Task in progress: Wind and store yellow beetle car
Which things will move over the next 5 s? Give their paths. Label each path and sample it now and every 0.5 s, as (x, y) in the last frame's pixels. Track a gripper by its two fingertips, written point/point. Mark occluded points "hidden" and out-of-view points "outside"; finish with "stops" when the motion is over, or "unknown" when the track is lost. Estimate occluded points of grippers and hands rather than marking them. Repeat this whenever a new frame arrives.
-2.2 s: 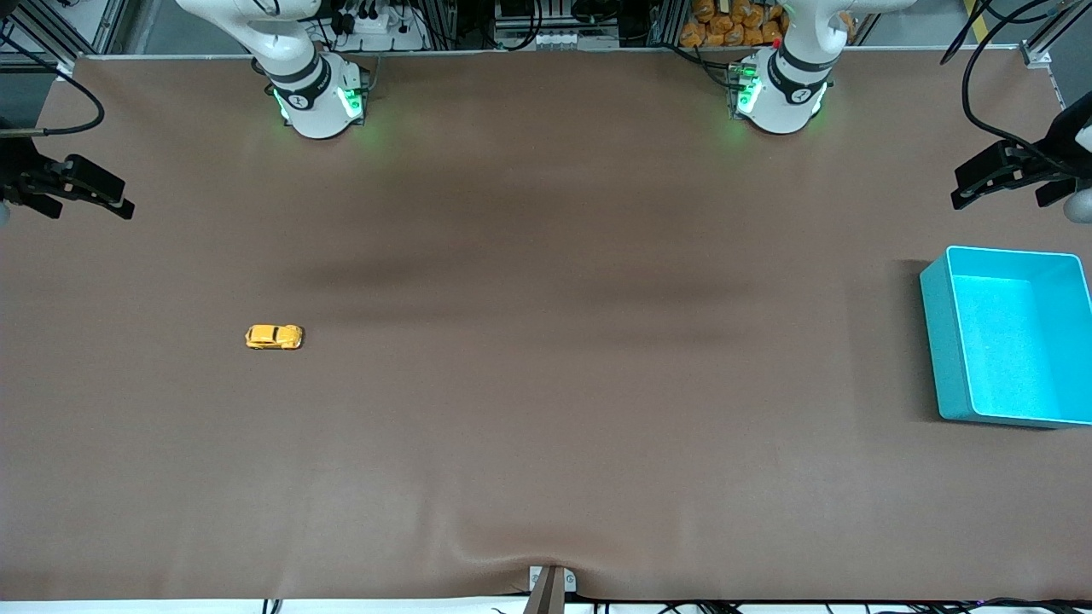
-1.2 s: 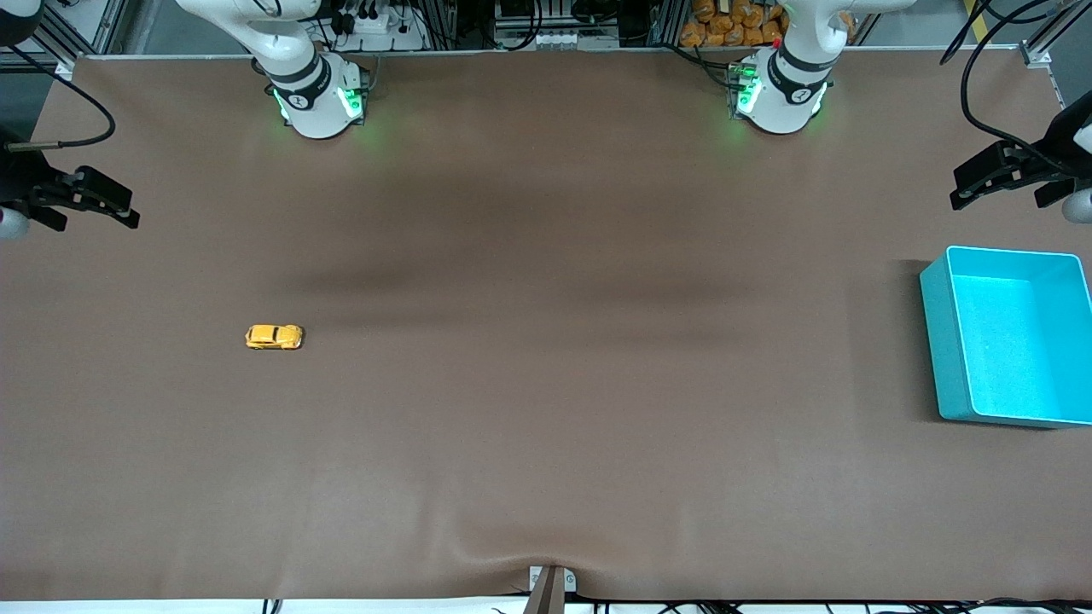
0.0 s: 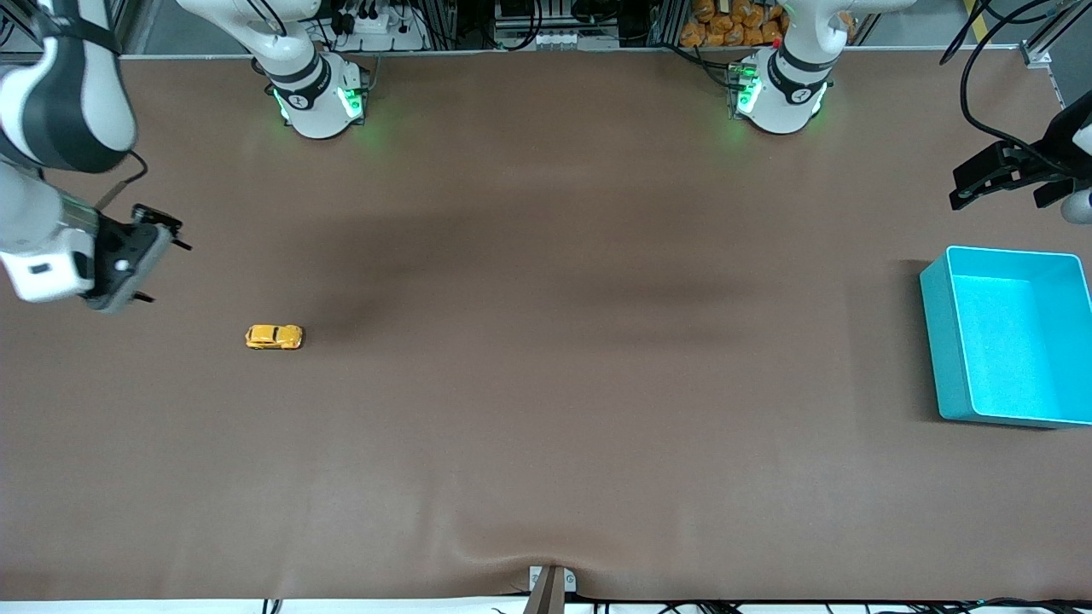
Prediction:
robot's right gripper: (151, 296)/(185, 248) (206, 327)/(218, 281) (233, 337)/(240, 295) (261, 336)/(262, 300) (263, 346)/(266, 309) (262, 350)/(266, 309) (264, 352)/(269, 311) (269, 353)/(273, 315) (273, 345)/(275, 325) (269, 344)/(272, 325) (253, 345)/(256, 325)

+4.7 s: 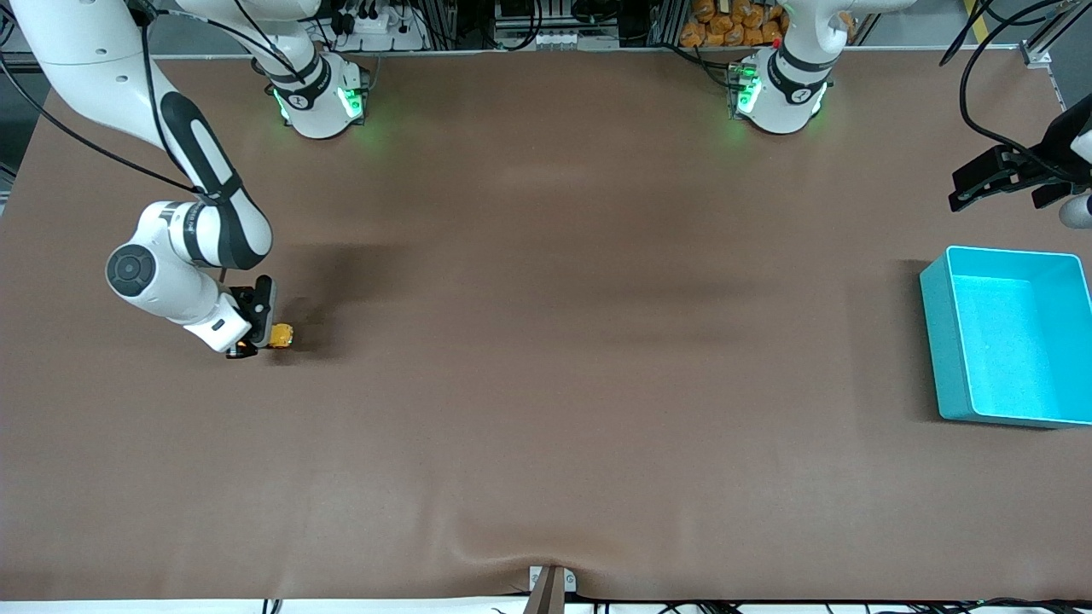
yellow toy beetle car: (264, 336) (248, 336) (233, 337) (217, 338) (195, 338) (178, 338) (164, 338) (152, 337) (145, 336) (157, 333) (324, 335)
robot's right gripper: (263, 344)/(266, 325) (248, 345)/(251, 326) (230, 347)/(233, 328) (215, 348)/(218, 328) (193, 348)/(196, 328) (176, 348)/(179, 328) (161, 347)/(165, 328) (148, 346)/(152, 327) (140, 346)/(144, 327) (148, 349)/(153, 311) (138, 351)/(142, 309)

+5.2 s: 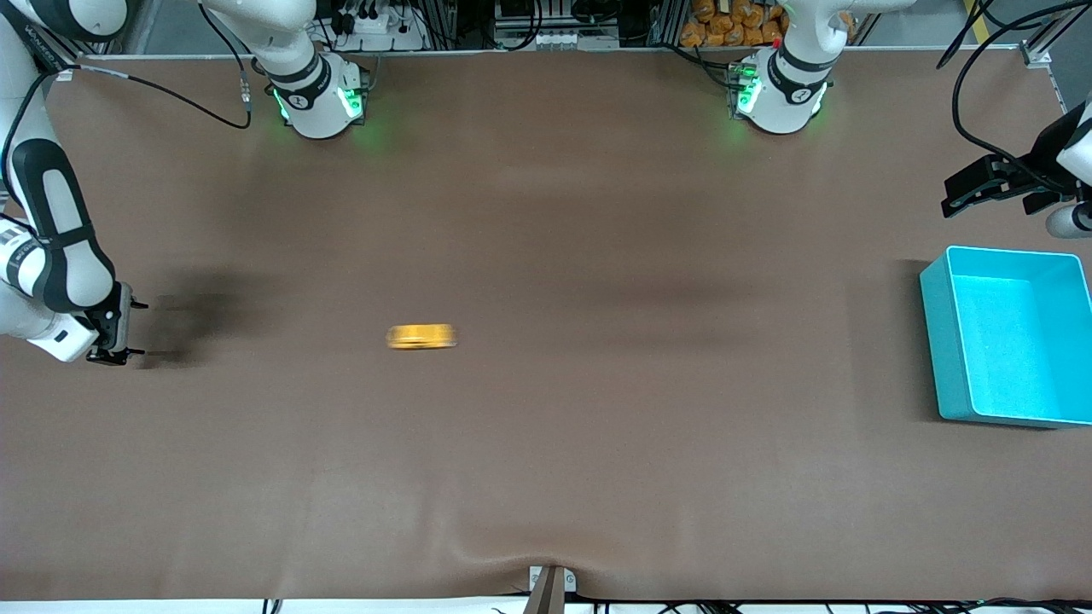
yellow toy beetle car: (421, 336) (741, 312) (875, 293) (896, 290) stops
robot's left gripper: (947, 209)/(1022, 205) (947, 210)/(1020, 204) (944, 212)/(1016, 203) (925, 236)/(975, 200) (929, 278)/(954, 230) (932, 306)/(941, 261) (915, 323)/(915, 279) (912, 319)/(910, 276) (909, 311)/(906, 269) (905, 305)/(903, 264) (902, 300)/(900, 272)
robot's right gripper: (139, 351)/(142, 309) (146, 354)/(149, 312) (141, 353)/(143, 310) (131, 358)/(136, 314) (74, 373)/(96, 325) (61, 371)/(100, 322) (95, 349)/(150, 310) (111, 251)/(175, 235) (90, 207)/(158, 201) (57, 206)/(130, 204) (70, 207)/(141, 203)

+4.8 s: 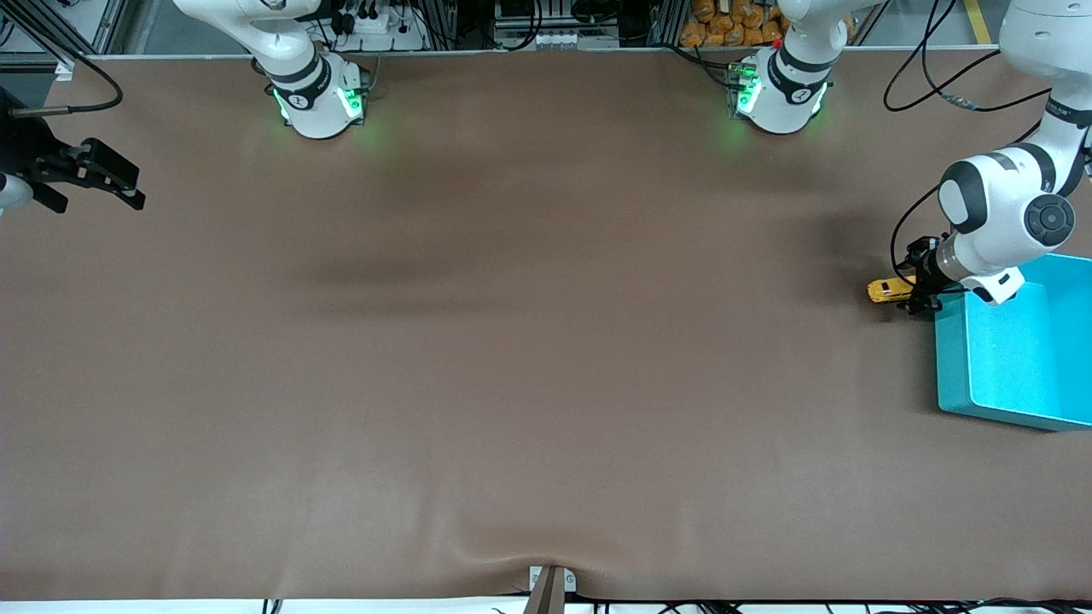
yellow toy beetle car: (896, 290) (896, 290) (921, 290) (950, 276) (1007, 266) (1023, 288) (1027, 307) (1015, 325) (1006, 335) stops
robot's left gripper: (904, 303)/(902, 267) (902, 297)/(901, 277) (932, 299)/(930, 277) (950, 288)/(955, 266) (1008, 266)/(1027, 251) (1027, 283)/(1052, 275) (1019, 307)/(1045, 302) (1006, 324)/(1032, 322) (996, 336)/(1021, 335) (988, 344)/(1030, 342) (1036, 349)/outside
robot's right gripper: (68, 207)/(139, 203) (72, 207)/(142, 203) (78, 209)/(148, 205) (91, 210)/(160, 205) (100, 213)/(168, 207) stops

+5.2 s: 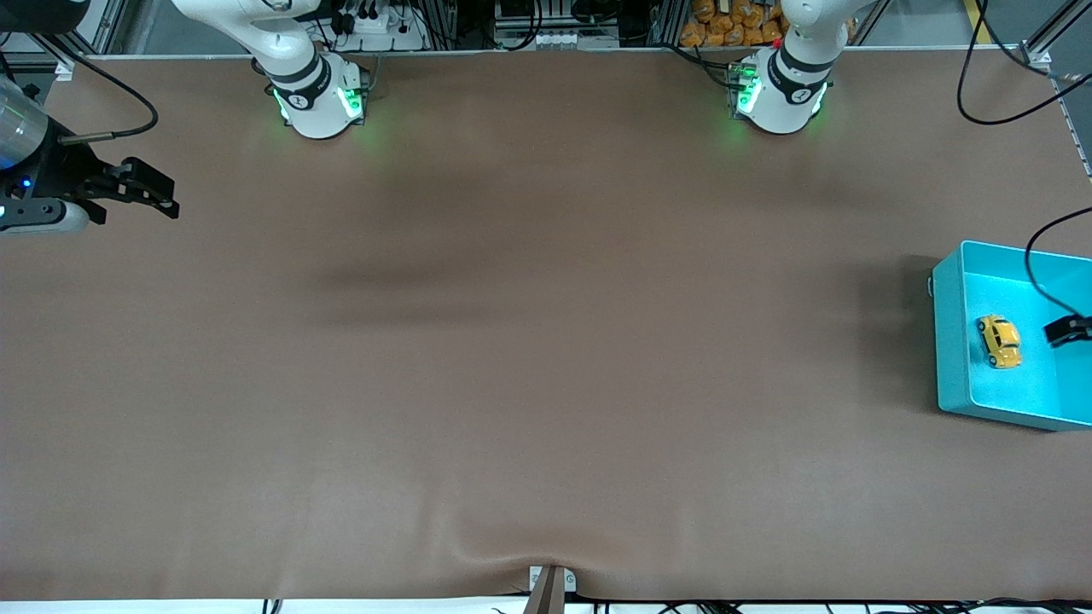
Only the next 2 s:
robot's left gripper: (1056, 341)/outside (1087, 281)/outside (1033, 245)/outside (933, 229)/(1015, 233) (912, 191)/(989, 198)
robot's right gripper: (107, 217)/(174, 211) (108, 217)/(174, 211) (107, 217)/(174, 211) (66, 214)/(136, 210) (36, 206)/(109, 202)

